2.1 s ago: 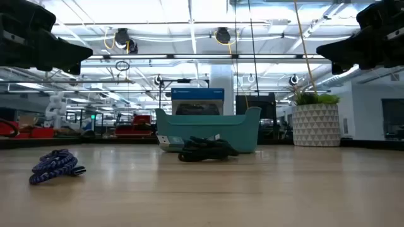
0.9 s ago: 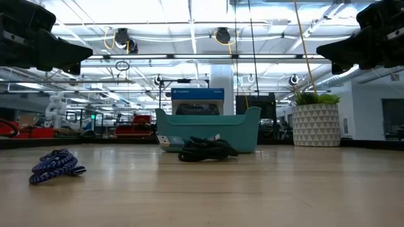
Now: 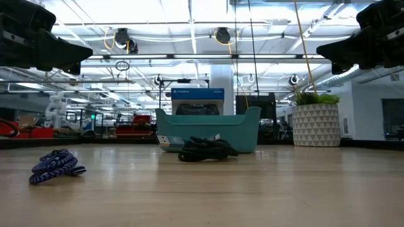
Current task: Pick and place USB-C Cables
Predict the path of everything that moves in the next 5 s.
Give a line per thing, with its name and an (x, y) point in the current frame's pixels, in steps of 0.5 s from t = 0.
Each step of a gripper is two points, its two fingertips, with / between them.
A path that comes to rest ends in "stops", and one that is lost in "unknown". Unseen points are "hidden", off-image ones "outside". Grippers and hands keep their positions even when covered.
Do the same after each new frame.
robot's left gripper: (91, 53)/(91, 53) (91, 53)/(91, 53) (91, 52)/(91, 52) (91, 51)/(91, 51) (91, 51)/(91, 51) (95, 49)/(95, 48) outside outside outside outside outside
robot's right gripper: (319, 53)/(319, 53) (319, 41)/(318, 41) outside outside outside outside outside outside outside outside outside

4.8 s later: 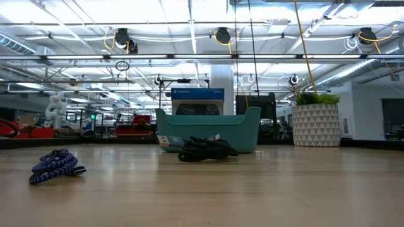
robot's right gripper: outside outside outside outside outside outside outside outside outside outside (297, 10)/(297, 10)

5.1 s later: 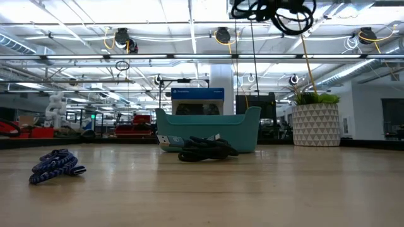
black looped cable: (273, 11) (268, 40) (239, 77) (219, 96) (205, 115) (208, 129) stops
robot's right gripper: (292, 15)/(292, 15) (283, 37)/(283, 37) (253, 74)/(253, 74) (231, 94)/(231, 94) (223, 109)/(223, 109) (223, 120)/(224, 120) (230, 67)/(230, 70) outside/(266, 1) outside outside outside

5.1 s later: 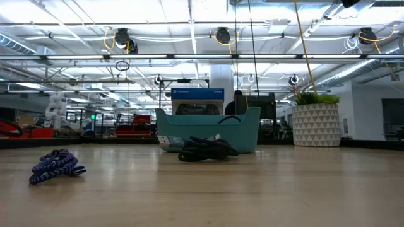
purple braided cable: (57, 166) (57, 166) (57, 166) (57, 166) (60, 164) (76, 149) (92, 135) (100, 50) (92, 6) hidden hidden
robot's left gripper: outside (111, 21)/(99, 14) (94, 88)/(63, 84) (84, 141)/(48, 144) (68, 168)/(38, 173) (55, 171)/(50, 172) (77, 144)/(71, 145) (83, 62)/(78, 61) (100, 2)/outside outside outside

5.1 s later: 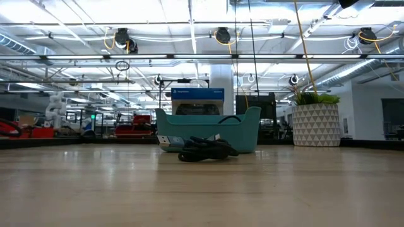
purple braided cable: hidden hidden (177, 3) (215, 39) (224, 80) (224, 100) (214, 118) (214, 119) (213, 120) hidden hidden
robot's left gripper: outside outside outside (204, 49)/(203, 49) (215, 91)/(215, 91) (219, 106)/(219, 106) (213, 119)/(213, 120) (212, 119)/(212, 120) (205, 115)/(208, 117) (208, 66)/(209, 64) (186, 16)/(185, 13)

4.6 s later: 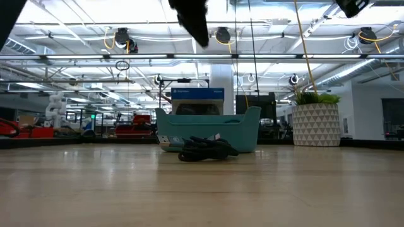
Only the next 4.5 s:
robot's left gripper: (206, 49)/(206, 46) (180, 12)/(179, 9) outside outside (149, 6)/(148, 2) stops
robot's right gripper: outside outside outside outside (233, 18)/(233, 19) (230, 88)/(222, 88) (234, 139)/(220, 135) (236, 150)/(222, 145) (231, 149)/(226, 147) (242, 147)/(226, 143)

